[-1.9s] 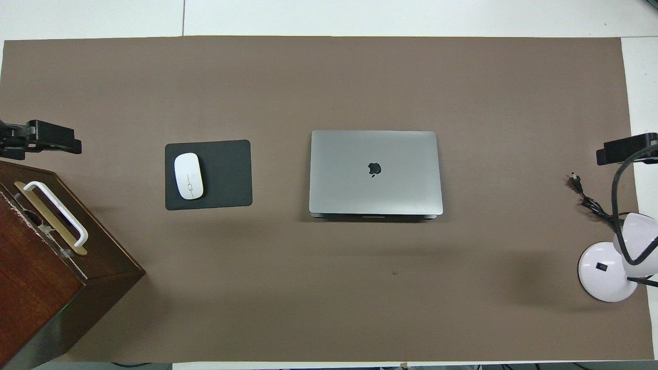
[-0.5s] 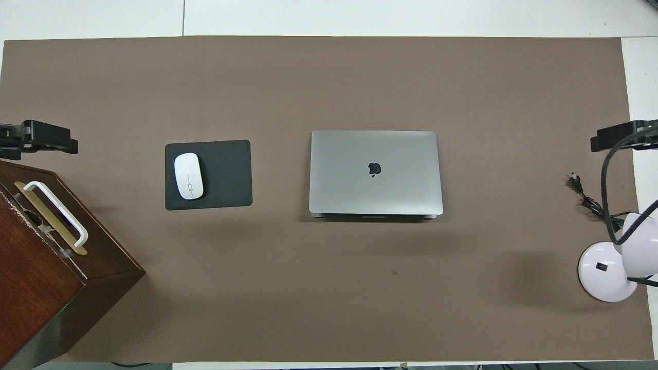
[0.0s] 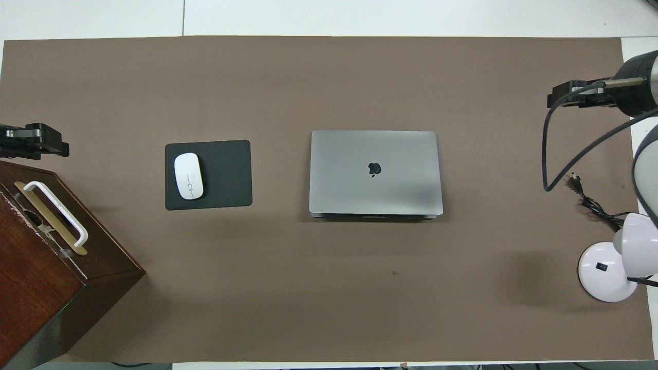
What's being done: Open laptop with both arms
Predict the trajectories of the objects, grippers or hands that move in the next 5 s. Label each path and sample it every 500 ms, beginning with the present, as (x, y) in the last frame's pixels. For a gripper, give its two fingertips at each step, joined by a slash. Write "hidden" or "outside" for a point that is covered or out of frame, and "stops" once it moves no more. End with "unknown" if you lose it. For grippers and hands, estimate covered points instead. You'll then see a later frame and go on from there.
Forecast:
robot's left gripper: (70, 162)/(39, 166) (53, 154)/(52, 154) (50, 121)/(50, 121) (86, 134)/(86, 134) (148, 174)/(148, 174) (196, 193)/(195, 193) (232, 200)/(232, 200) (260, 212)/(259, 211) (287, 221)/(286, 221) (299, 229)/(299, 228) (305, 220)/(305, 220)
robot's right gripper: (582, 99)/(552, 100) (522, 95)/(481, 86) (464, 119)/(430, 101) (413, 181)/(384, 161) (409, 229)/(385, 205) (408, 243)/(383, 220) (408, 237)/(384, 214) stops

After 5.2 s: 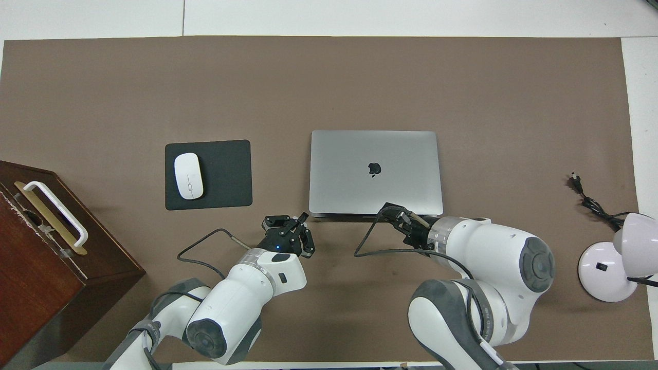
robot's right gripper: (405, 237)/(380, 214) (405, 237)/(380, 214) (403, 227)/(384, 201) (402, 228)/(386, 200) (402, 233)/(385, 205) (403, 234)/(386, 206) (403, 223)/(386, 195) (401, 215)/(385, 187) (399, 210)/(382, 181) (392, 195)/(377, 165) (388, 182)/(373, 152)

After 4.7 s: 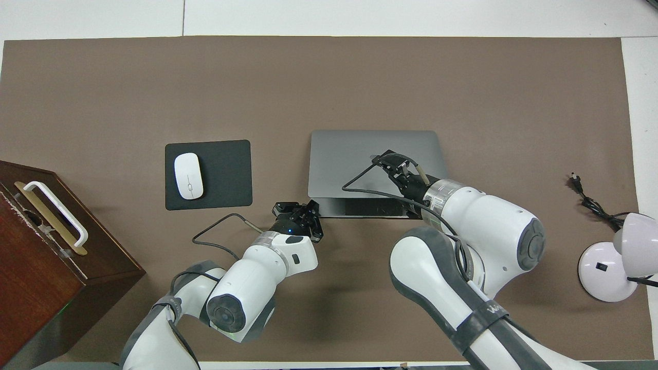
silver laptop: (377, 174) (377, 174) (377, 173) (378, 169) (378, 163) (378, 157) stops
robot's right gripper: (390, 190)/(375, 161) (386, 176)/(371, 145) (390, 153)/(376, 121) (399, 132)/(385, 99) (399, 118)/(386, 85) (401, 112)/(388, 78) (402, 106)/(389, 72) (401, 107)/(388, 73) (401, 108)/(387, 72) (402, 91)/(390, 52) (404, 66)/(396, 19)

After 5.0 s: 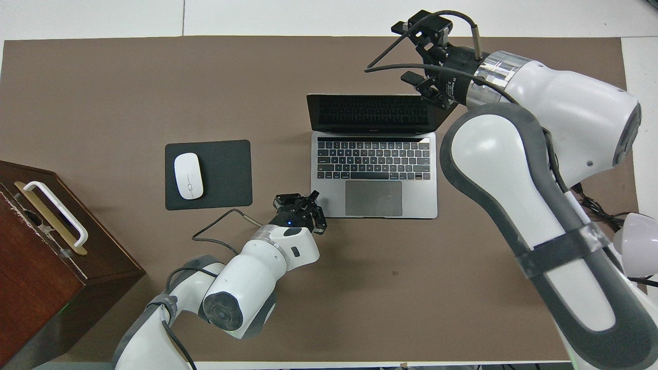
robot's left gripper: (312, 196)/(312, 196) (295, 192)/(295, 192) (268, 186)/(268, 186) (217, 184)/(207, 182) (156, 178)/(113, 178) (87, 183)/(44, 191) (39, 161)/outside (66, 159)/(18, 166) (69, 164)/(21, 170) stops
robot's right gripper: (404, 67)/(396, 20) (425, 45)/outside (486, 35)/(457, 0) (568, 62)/(521, 54) (618, 121)/(562, 119) (628, 153)/(569, 153) (648, 137)/(589, 137) (652, 134)/(593, 134) outside/(620, 139) outside/(619, 145) outside/(609, 160)

